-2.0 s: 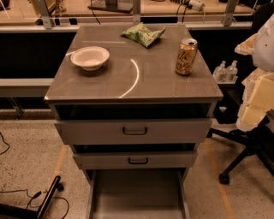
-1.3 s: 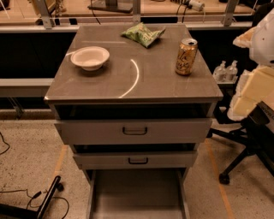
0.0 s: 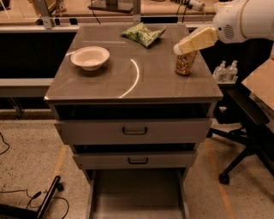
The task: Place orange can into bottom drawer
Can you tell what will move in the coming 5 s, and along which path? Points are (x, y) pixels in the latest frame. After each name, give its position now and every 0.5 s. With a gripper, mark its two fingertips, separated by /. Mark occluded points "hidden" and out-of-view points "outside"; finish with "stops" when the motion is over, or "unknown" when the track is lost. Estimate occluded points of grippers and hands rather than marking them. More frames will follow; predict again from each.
orange can: (186, 57) (186, 57) (186, 57) (186, 57) (186, 57) (186, 57) (186, 57) (182, 57) (179, 57) (176, 57) (176, 57)
robot gripper: (176, 50)/(183, 44) (172, 56)/(178, 49) (168, 59)/(178, 51) (165, 62)/(181, 51) (163, 62)/(182, 50) (161, 62)/(184, 49) (160, 61)/(186, 49) (163, 59)/(181, 49) (166, 58)/(176, 50) (166, 57)/(173, 50) (167, 57)/(172, 50)

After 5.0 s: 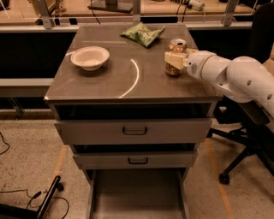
orange can: (176, 57) (176, 54) (182, 45) (198, 52) (219, 68) (229, 92) (229, 106) (226, 109) (218, 118) (209, 148) (197, 169)
robot gripper: (167, 57)/(172, 50) (167, 53)/(172, 47) (171, 45)/(177, 39) (185, 53)/(191, 44) (206, 71)/(212, 58) (216, 94)/(220, 80) (217, 109)/(221, 94) (214, 112)/(219, 97) (207, 121)/(212, 107) (200, 152)/(206, 138) (189, 174)/(195, 160)

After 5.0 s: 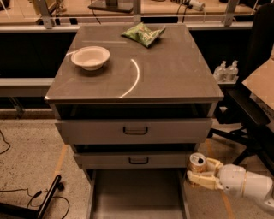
orange can: (197, 169) (185, 178) (183, 184) (176, 192) (165, 194) (157, 195) (149, 195) stops
robot gripper: (189, 174)/(195, 160) (178, 182)/(185, 169) (176, 187)/(183, 174) (169, 195)/(176, 181) (159, 198)/(166, 184) (151, 199)/(158, 186) (143, 200)/(151, 187) (143, 201)/(150, 189) stops

